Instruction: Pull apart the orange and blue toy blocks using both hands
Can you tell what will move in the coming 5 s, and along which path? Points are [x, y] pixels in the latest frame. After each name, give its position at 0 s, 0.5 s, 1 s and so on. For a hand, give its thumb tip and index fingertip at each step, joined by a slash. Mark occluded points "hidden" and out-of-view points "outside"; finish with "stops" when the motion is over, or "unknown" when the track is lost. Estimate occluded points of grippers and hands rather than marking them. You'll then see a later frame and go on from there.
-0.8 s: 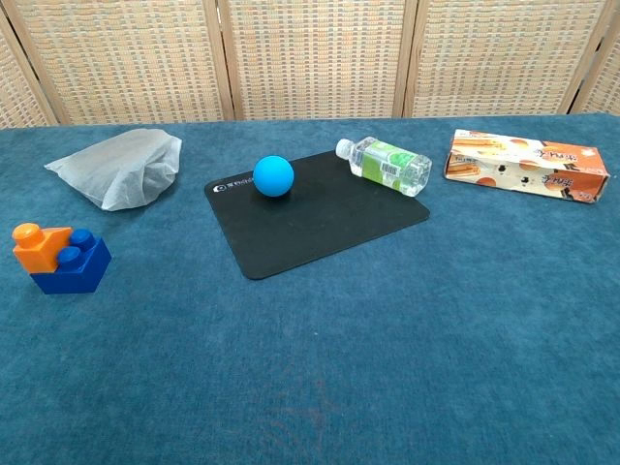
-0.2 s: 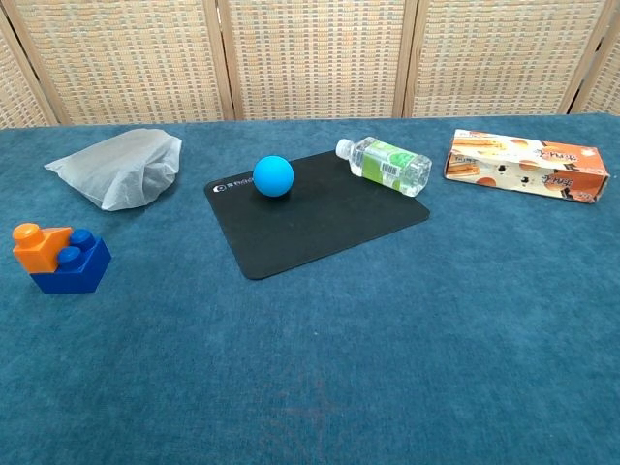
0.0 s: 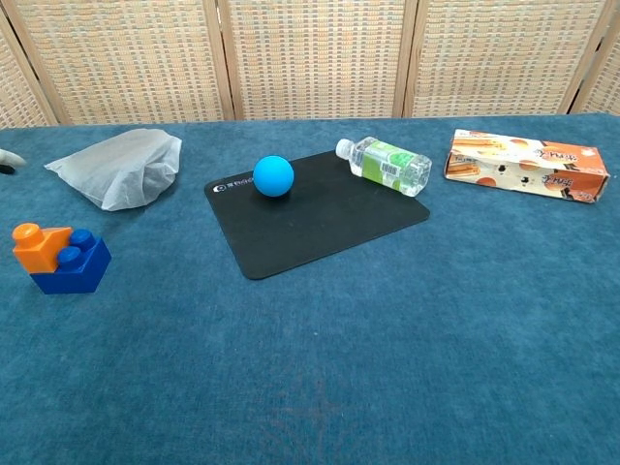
orange toy block: [42, 248] [42, 248] [42, 247] [43, 245] [33, 210] [39, 71] [154, 21] [233, 40] [263, 78] [279, 96] [287, 100]
blue toy block: [74, 264] [74, 264] [74, 264] [75, 263] [70, 226] [89, 64] [203, 8] [279, 21] [306, 55] [321, 71] [329, 76]
left robot hand: [0, 237]/[25, 163] [21, 264]/[61, 193] [37, 264]/[69, 210] [51, 264]/[74, 223] [47, 227]/[60, 190] [51, 61]/[46, 56] [156, 6]/[162, 17] [238, 16]/[241, 38] [269, 53]/[270, 77] [285, 71]/[284, 95] [293, 75]/[292, 100]
right robot hand: outside outside outside outside outside outside outside [542, 70]/[542, 0] [470, 100]/[455, 0] [391, 115]/[361, 7] [357, 112]/[335, 23]

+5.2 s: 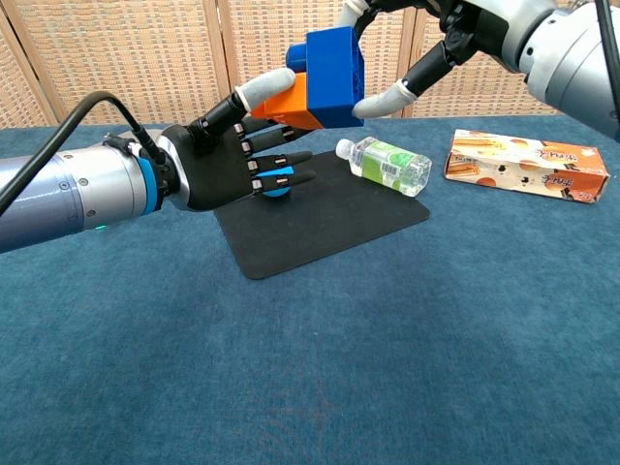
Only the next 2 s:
orange toy block: [289, 103] [267, 104] [172, 96] [128, 169] [190, 221]
blue toy block: [330, 78] [346, 58] [451, 100] [395, 205] [320, 215]
left robot hand: [294, 77]/[294, 102] [269, 79]/[271, 102] [176, 87]/[190, 83] [104, 140]/[116, 83] outside
right robot hand: [354, 110]/[340, 31] [375, 82]/[362, 12] [480, 119]/[461, 60] [519, 152]/[484, 51] outside

